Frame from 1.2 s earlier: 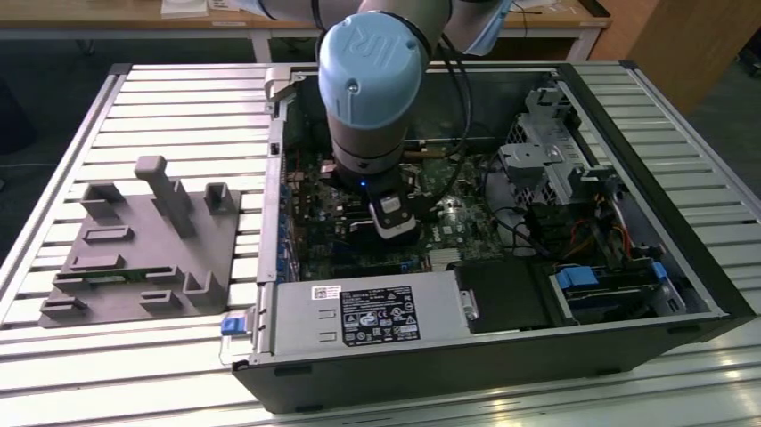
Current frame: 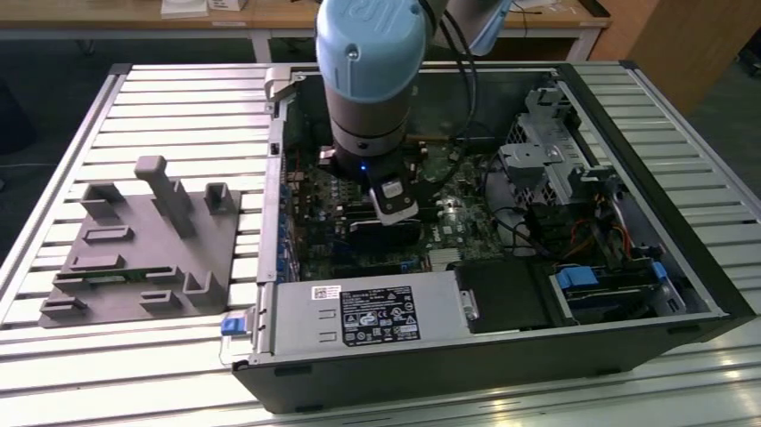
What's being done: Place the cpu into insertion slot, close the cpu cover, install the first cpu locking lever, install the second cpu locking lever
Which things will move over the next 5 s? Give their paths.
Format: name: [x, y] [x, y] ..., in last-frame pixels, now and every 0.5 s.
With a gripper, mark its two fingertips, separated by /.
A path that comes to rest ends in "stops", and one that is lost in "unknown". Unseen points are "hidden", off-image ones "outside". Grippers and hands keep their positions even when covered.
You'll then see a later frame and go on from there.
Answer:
gripper: [370, 193]/[369, 193] [371, 198]/[371, 198] [377, 201]/[376, 201] [386, 199]/[385, 199] [390, 195]/[390, 195] [389, 189]/[389, 189] [390, 188]/[389, 188] [391, 187]/[391, 187] [393, 184]/[393, 184] stops

